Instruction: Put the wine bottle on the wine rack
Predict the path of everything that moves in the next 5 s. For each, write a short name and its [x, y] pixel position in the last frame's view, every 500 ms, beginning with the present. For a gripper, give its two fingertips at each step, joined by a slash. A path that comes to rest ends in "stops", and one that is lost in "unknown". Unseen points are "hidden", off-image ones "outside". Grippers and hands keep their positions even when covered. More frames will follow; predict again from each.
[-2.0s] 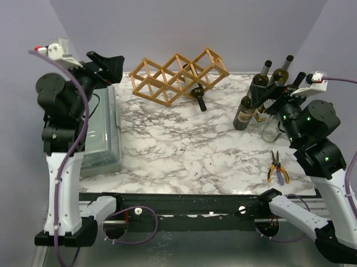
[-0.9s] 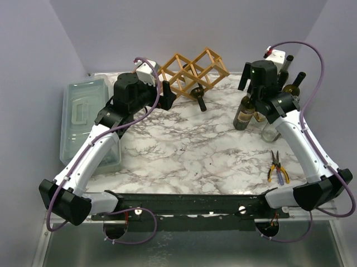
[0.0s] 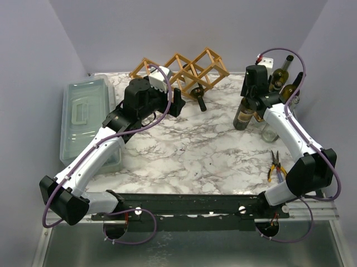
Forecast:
green wine bottle with silver neck: [245, 110] [244, 110] [239, 117] [215, 128] [198, 130] [194, 129] [192, 129] [190, 127] [188, 131] [187, 139] [188, 142]
robot's left gripper: [166, 93]/[185, 102] [167, 94]/[186, 103] [167, 94]/[186, 103] [169, 96]/[188, 105] [173, 99]/[191, 111] [189, 118]/[200, 137] [188, 114]/[200, 132] [187, 118]/[196, 133] [186, 123]/[191, 138] [186, 130]/[187, 145] [190, 134]/[189, 148]
robot's right gripper: [249, 89]/[260, 91] [249, 90]/[255, 91] [244, 99]/[250, 101] [226, 111]/[231, 113] [215, 109]/[218, 112] [213, 109]/[216, 112] [213, 108]/[216, 111] [212, 115]/[216, 118] [222, 123]/[238, 124] [231, 121]/[250, 121] [213, 143]/[226, 142]

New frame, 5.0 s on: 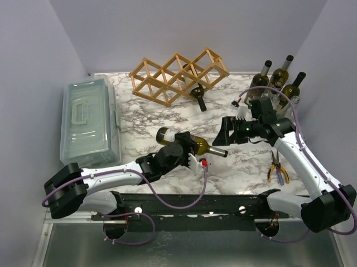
green wine bottle with silver neck: [188, 142] [189, 144] [190, 145] [192, 146] [192, 144] [188, 141] [182, 130] [183, 121] [180, 113] [178, 111] [176, 108]
robot's left gripper: [190, 134]/[189, 148] [191, 137]/[189, 151] [191, 139]/[188, 153] [191, 138]/[188, 156] [192, 136]/[191, 156] [152, 89]/[172, 102] [137, 90]/[160, 95] stops
robot's right gripper: [213, 144]/[226, 142] [205, 157]/[215, 154] [204, 162]/[210, 159] [205, 160]/[208, 159] [205, 154]/[208, 154] [200, 155]/[203, 154] [191, 144]/[194, 144] [188, 136]/[191, 137] [185, 129]/[187, 130] [183, 125]/[185, 126] [179, 122]/[182, 124]

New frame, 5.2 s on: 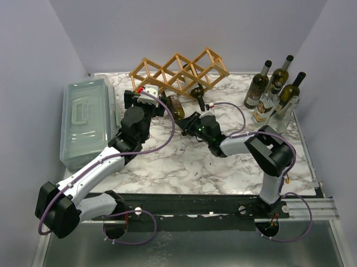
green wine bottle with silver neck: [175, 107] [174, 102] [174, 97] [171, 95] [169, 91] [168, 90] stops
robot's left gripper: [136, 92]/[159, 96] [135, 91]/[158, 96] [129, 91]/[152, 94] [128, 91]/[151, 93] [127, 91]/[150, 93] [127, 91]/[150, 93] [127, 91]/[150, 93] [127, 91]/[150, 93] [127, 90]/[150, 92] [129, 91]/[152, 93] [130, 91]/[153, 93]
robot's right gripper: [177, 121]/[180, 123] [176, 117]/[179, 119] [174, 114]/[177, 116] [172, 112]/[175, 112] [169, 107]/[173, 107] [168, 105]/[174, 106] [164, 106]/[177, 108] [169, 103]/[185, 103] [201, 70]/[219, 74] [208, 53]/[225, 56] [206, 66]/[222, 68]

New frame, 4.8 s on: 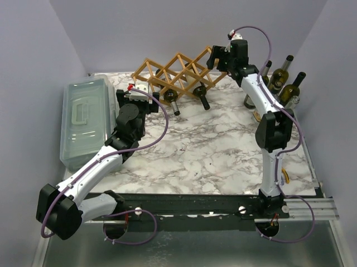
clear glass bottle: [278, 122] [278, 122] [278, 122] [278, 122] [278, 122] [278, 122] [278, 122] [275, 121] [262, 122] [221, 129] [201, 137]
robot's left gripper: [130, 91]/[153, 93] [130, 91]/[153, 93] [131, 91]/[154, 93] [134, 92]/[157, 95] [136, 93]/[159, 96] [138, 93]/[161, 97] [138, 93]/[161, 97] [138, 93]/[161, 97] [138, 93]/[161, 97] [159, 95]/[179, 104] [197, 121]/[208, 139]
robot's right gripper: [206, 64]/[223, 65] [205, 71]/[219, 73] [219, 78]/[236, 80] [249, 81]/[270, 86] [293, 83]/[314, 96] [287, 94]/[304, 105] [284, 96]/[298, 104] [287, 101]/[294, 105] [277, 102]/[283, 105] [225, 106]/[231, 106] [211, 120]/[216, 121]

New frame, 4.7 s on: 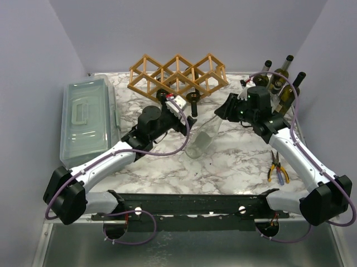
clear glass bottle: [205, 136] [198, 138] [194, 137] [190, 133] [186, 133] [180, 135] [179, 139] [180, 141] [181, 142] [182, 140] [187, 136]
robot's left gripper: [181, 105]/[197, 119] [197, 120]/[209, 138] [194, 124]/[207, 140] [189, 118]/[202, 134] [186, 115]/[197, 130] [179, 121]/[186, 137] [180, 128]/[182, 144] [183, 130]/[183, 146] [184, 131]/[184, 147] [183, 130]/[184, 149] [184, 122]/[189, 141]
robot's right gripper: [216, 112]/[221, 113] [212, 120]/[217, 121] [214, 116]/[218, 118] [213, 113]/[217, 116] [210, 113]/[214, 115] [209, 113]/[220, 115] [204, 135]/[216, 134] [197, 153]/[203, 152] [196, 156]/[198, 155] [196, 153]/[199, 152] [198, 152]/[203, 151]

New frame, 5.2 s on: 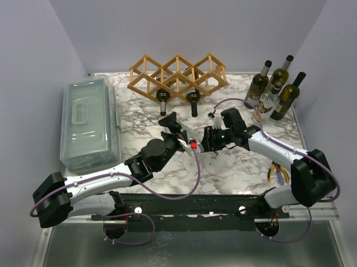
clear glass bottle: [188, 135] [185, 126] [188, 101] [192, 78] [196, 74] [195, 68] stops
robot's left gripper: [175, 113]/[185, 130] [129, 95]/[154, 99] [124, 95]/[148, 97] [126, 95]/[150, 98] [126, 94]/[150, 97] [125, 94]/[149, 96] [124, 94]/[148, 96] [124, 94]/[148, 96] [125, 94]/[149, 97] [126, 95]/[150, 97] [127, 96]/[151, 98]
robot's right gripper: [198, 151]/[202, 151] [196, 147]/[200, 147] [193, 124]/[197, 125] [192, 95]/[197, 97] [194, 94]/[199, 96] [192, 88]/[197, 90] [191, 87]/[196, 90] [189, 81]/[202, 86] [203, 78]/[219, 82] [248, 77]/[268, 84] [269, 97]/[287, 108]

